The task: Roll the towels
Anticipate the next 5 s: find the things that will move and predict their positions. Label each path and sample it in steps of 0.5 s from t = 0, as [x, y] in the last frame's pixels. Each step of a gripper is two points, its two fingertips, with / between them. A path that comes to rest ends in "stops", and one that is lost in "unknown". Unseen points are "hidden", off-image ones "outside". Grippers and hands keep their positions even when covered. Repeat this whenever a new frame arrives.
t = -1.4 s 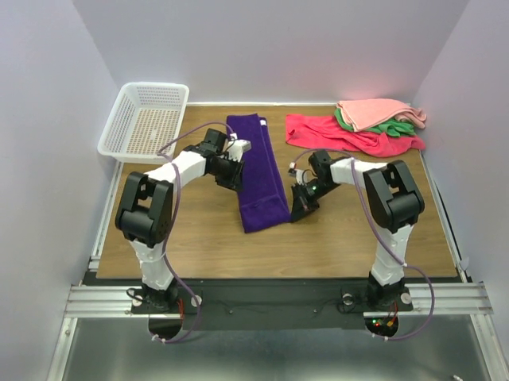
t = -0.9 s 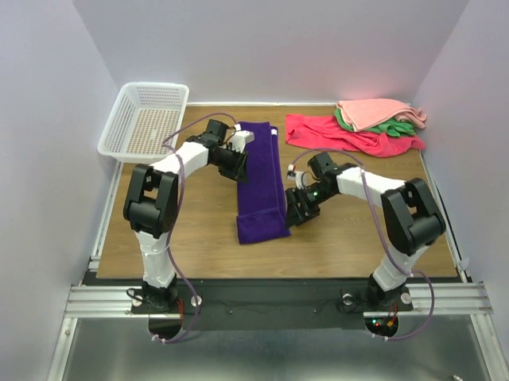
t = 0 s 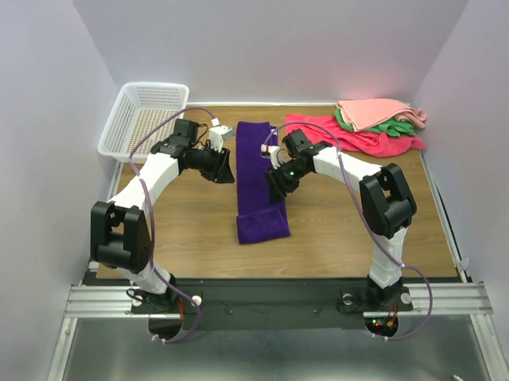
robot's left gripper: [230, 177]/[235, 180] [229, 180]/[234, 183] [228, 180]/[233, 183] [228, 181]/[232, 183] [227, 180]/[232, 183] [230, 201]/[235, 209] [257, 242]/[257, 250] [262, 242]/[262, 246] [266, 239]/[266, 239] [265, 229]/[266, 244] [260, 233]/[261, 247]
robot's right gripper: [270, 203]/[277, 197] [267, 211]/[273, 206] [268, 213]/[272, 209] [271, 212]/[271, 212] [275, 213]/[275, 213] [276, 217]/[280, 213] [277, 212]/[289, 206] [290, 196]/[303, 189] [299, 194]/[311, 185] stops

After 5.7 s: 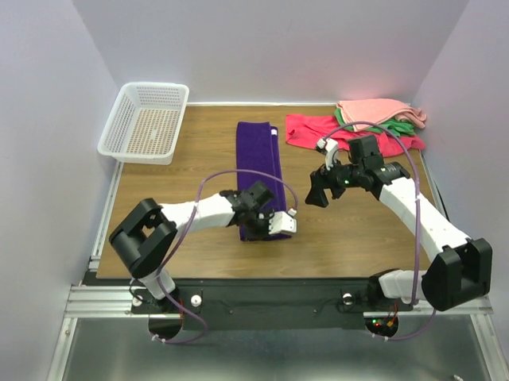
robot's left gripper: [262, 238]/[262, 238] [259, 232]/[259, 232] [258, 231]/[258, 231] [258, 231]/[258, 231] [258, 231]/[258, 231] [256, 234]/[256, 234] [246, 210]/[247, 213] [214, 170]/[219, 179] [247, 218]/[247, 232] [257, 222]/[255, 235] [256, 226]/[254, 237]
robot's right gripper: [305, 200]/[318, 187] [309, 203]/[317, 188] [288, 230]/[292, 210] [268, 239]/[272, 217] [265, 242]/[270, 222] [266, 235]/[267, 229] [265, 234]/[265, 234] stops

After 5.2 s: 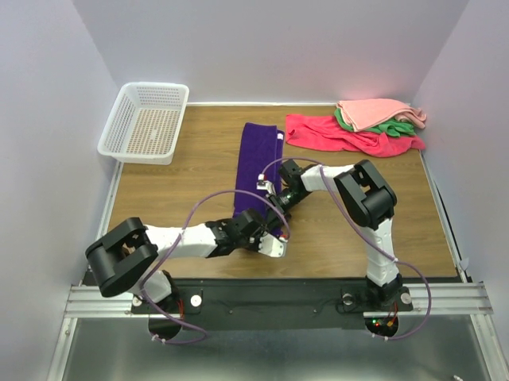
robot's left gripper: [254, 231]/[254, 233] [256, 229]/[255, 232] [258, 220]/[258, 222] [258, 220]/[258, 221] [258, 220]/[258, 221] [258, 219]/[258, 220] [254, 214]/[254, 218] [218, 161]/[222, 168] [203, 157]/[213, 175] [247, 203]/[247, 221] [257, 206]/[255, 224]
robot's right gripper: [264, 235]/[265, 235] [274, 203]/[284, 200] [303, 176]/[316, 165] [278, 221]/[283, 196] [266, 241]/[269, 216] [265, 230]/[267, 216] [264, 220]/[264, 220] [267, 220]/[267, 220] [264, 218]/[264, 218] stops

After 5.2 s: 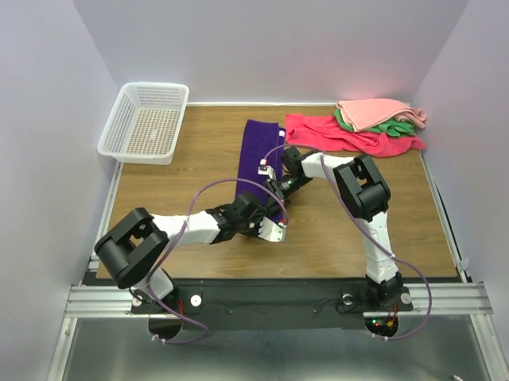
robot's left gripper: [256, 211]/[254, 223] [255, 218]/[255, 218] [257, 208]/[257, 208] [257, 207]/[257, 208] [257, 208]/[257, 208] [257, 207]/[257, 209] [250, 199]/[250, 204] [201, 150]/[207, 158] [226, 179]/[232, 202] [252, 190]/[251, 214] [258, 202]/[254, 219]
robot's right gripper: [263, 219]/[264, 219] [271, 196]/[280, 196] [301, 169]/[313, 158] [280, 215]/[285, 191] [266, 224]/[269, 198] [264, 214]/[265, 204] [266, 209]/[266, 209] [267, 208]/[267, 208] [265, 206]/[265, 206] [264, 211]/[264, 211] [265, 212]/[266, 212]

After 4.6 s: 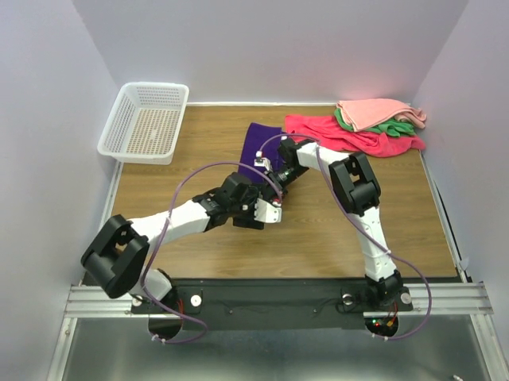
robot's left gripper: [254, 190]/[252, 214] [257, 203]/[254, 217] [253, 208]/[253, 208] [254, 204]/[254, 204] [254, 202]/[254, 202] [254, 202]/[254, 202] [254, 201]/[254, 203] [236, 181]/[237, 186] [200, 156]/[208, 168] [219, 178]/[226, 202] [250, 187]/[250, 210]
robot's right gripper: [264, 211]/[264, 211] [265, 212]/[266, 212] [268, 206]/[273, 208] [290, 176]/[298, 175] [279, 204]/[285, 187] [260, 214]/[261, 194] [262, 201]/[262, 201] stops

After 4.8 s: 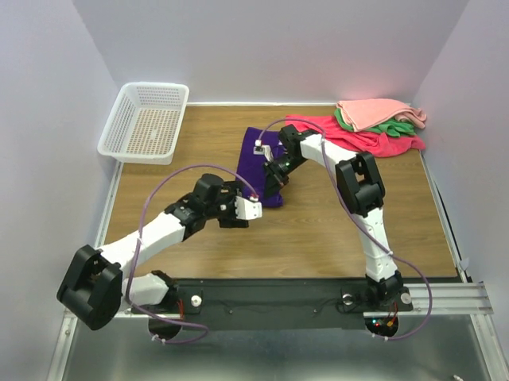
robot's left gripper: [238, 188]/[240, 213] [252, 188]/[251, 209] [256, 197]/[256, 201] [257, 194]/[257, 198] [256, 193]/[256, 196] [256, 193]/[256, 196] [256, 192]/[255, 197] [237, 173]/[239, 183] [196, 142]/[210, 157] [215, 166]/[225, 190] [249, 180]/[250, 206]
robot's right gripper: [264, 198]/[264, 198] [265, 198]/[265, 198] [266, 197]/[270, 195] [296, 165]/[306, 159] [286, 193]/[294, 173] [266, 211]/[267, 187] [266, 197]/[266, 193] [267, 201]/[267, 200] [265, 201]/[265, 200] [265, 196]/[265, 195] [267, 204]/[267, 204]

